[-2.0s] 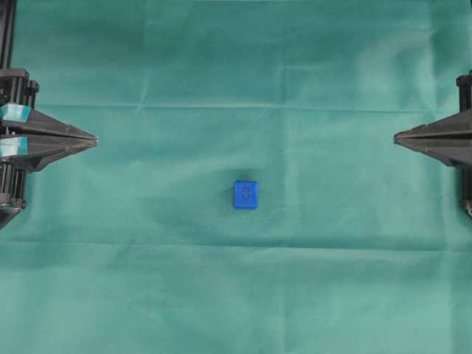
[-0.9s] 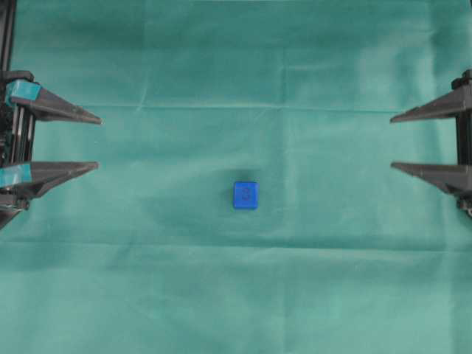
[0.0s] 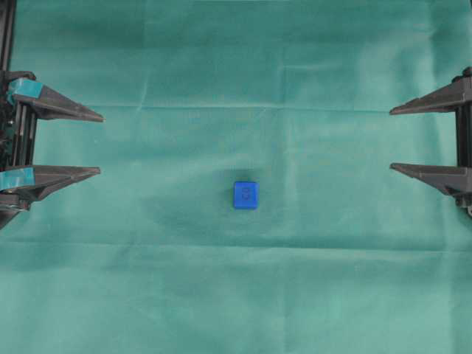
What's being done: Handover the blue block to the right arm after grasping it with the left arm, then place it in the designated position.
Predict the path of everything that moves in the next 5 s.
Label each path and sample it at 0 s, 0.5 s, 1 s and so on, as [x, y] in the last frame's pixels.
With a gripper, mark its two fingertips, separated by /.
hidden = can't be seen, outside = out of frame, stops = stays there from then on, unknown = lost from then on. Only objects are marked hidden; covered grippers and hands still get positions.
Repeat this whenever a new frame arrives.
robot's left gripper: [105, 104]/[97, 171] [146, 103]/[140, 171] [220, 106]/[217, 175] [256, 112]/[254, 181] [253, 130]/[252, 193] [244, 139]/[243, 199] [245, 138]/[244, 199] [245, 138]/[244, 199] [245, 138]/[244, 199] [245, 138]/[244, 199] [248, 142]/[247, 201]
robot's right gripper: [406, 165]/[400, 99] [404, 166]/[399, 100] [400, 166]/[395, 101] [397, 165]/[393, 101] [398, 165]/[393, 100] [396, 166]/[391, 102] [395, 167]/[391, 103] [394, 167]/[390, 103] stops

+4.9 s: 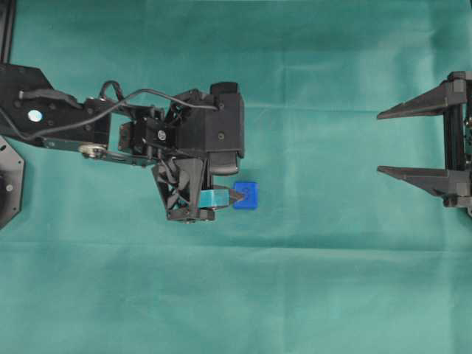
blue block: [246, 195] [246, 195] [246, 195] [246, 195] [246, 194] [245, 191] [245, 188] [245, 183] [244, 170] [243, 159] [243, 159]
robot's left gripper: [248, 140]/[247, 200] [249, 156]/[249, 209] [252, 166]/[252, 216] [249, 173]/[249, 220] [250, 185]/[250, 207] [250, 185]/[250, 207] [250, 182]/[250, 204] [250, 168]/[250, 194] [255, 156]/[255, 184] [251, 145]/[250, 175] [251, 144]/[250, 175]

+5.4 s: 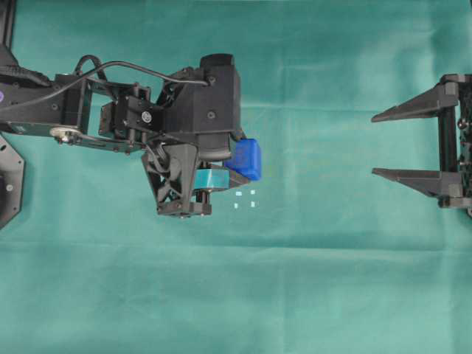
blue block: [243, 159] [241, 157] [237, 155] [229, 151] [226, 150] stops
robot's left gripper: [251, 144]/[250, 175] [251, 144]/[250, 175] [248, 139]/[247, 171] [239, 132]/[237, 165] stops
robot's right gripper: [385, 170]/[381, 108] [385, 170]/[381, 108] [385, 170]/[381, 108] [385, 170]/[381, 108] [385, 170]/[381, 108] [385, 170]/[381, 107] [386, 173]/[383, 105] [385, 166]/[392, 108] [382, 160]/[392, 120] stops

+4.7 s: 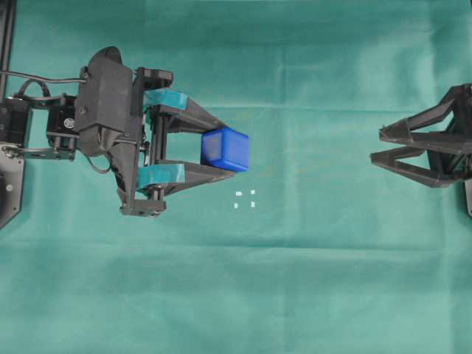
robot's left gripper: [236, 132]/[234, 164] [236, 132]/[234, 164] [236, 131]/[234, 164] [236, 131]/[235, 163] [235, 130]/[234, 163] [233, 131]/[232, 163] [233, 131]/[232, 163] [232, 129]/[231, 161] [232, 130]/[230, 162] [231, 118]/[228, 186] [223, 113]/[219, 183]
robot's right gripper: [382, 160]/[392, 120] [382, 161]/[392, 120] [379, 162]/[387, 122] [348, 164]/[347, 124] [285, 165]/[272, 125] [226, 168]/[204, 128] [223, 165]/[203, 129] [225, 155]/[208, 128] stops

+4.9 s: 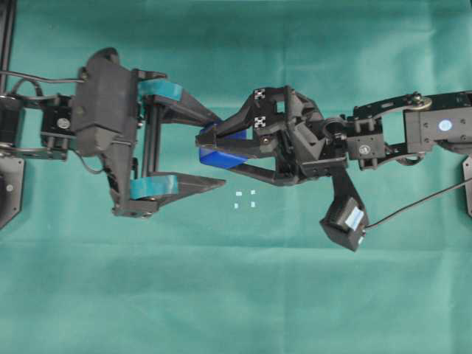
blue block: [223, 148] [246, 143] [253, 144] [260, 139] [265, 137] [266, 136] [267, 136] [268, 136] [270, 136] [285, 137] [285, 140]
robot's left gripper: [228, 115]/[225, 185] [195, 110]/[189, 180] stops
robot's right gripper: [225, 153]/[208, 125] [247, 153]/[232, 125] [253, 155]/[240, 118] [256, 155]/[253, 106] [260, 154]/[261, 107] [261, 154]/[262, 107] [261, 154]/[262, 107] [262, 154]/[263, 107] [264, 153]/[267, 107] [278, 154]/[283, 112] [279, 156]/[284, 113]

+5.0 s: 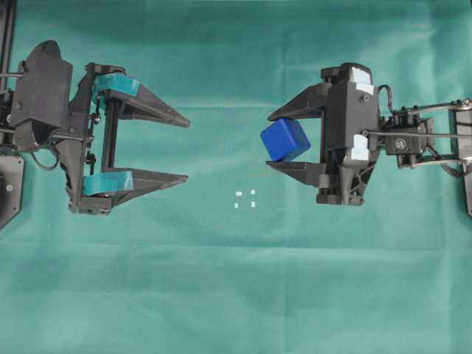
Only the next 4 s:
blue block: [285, 139] [266, 162] [252, 175] [240, 186] [229, 195] [233, 194] [246, 194] stops
robot's right gripper: [279, 156]/[284, 113] [261, 177]/[265, 137] [239, 205]/[241, 170] [231, 208]/[233, 177] [227, 210]/[229, 179] [229, 209]/[231, 178] [229, 212]/[233, 170] [232, 201]/[236, 156] [249, 176]/[255, 124]

